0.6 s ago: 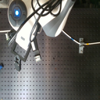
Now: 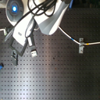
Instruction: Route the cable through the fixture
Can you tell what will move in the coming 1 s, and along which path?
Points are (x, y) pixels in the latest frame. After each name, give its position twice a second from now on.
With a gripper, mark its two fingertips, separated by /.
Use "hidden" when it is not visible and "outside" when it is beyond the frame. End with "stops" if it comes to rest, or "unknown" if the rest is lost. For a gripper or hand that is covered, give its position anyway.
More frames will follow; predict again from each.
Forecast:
robot's right gripper: (35, 32)/(36, 32) (32, 33)/(33, 32) (29, 32)/(29, 31)

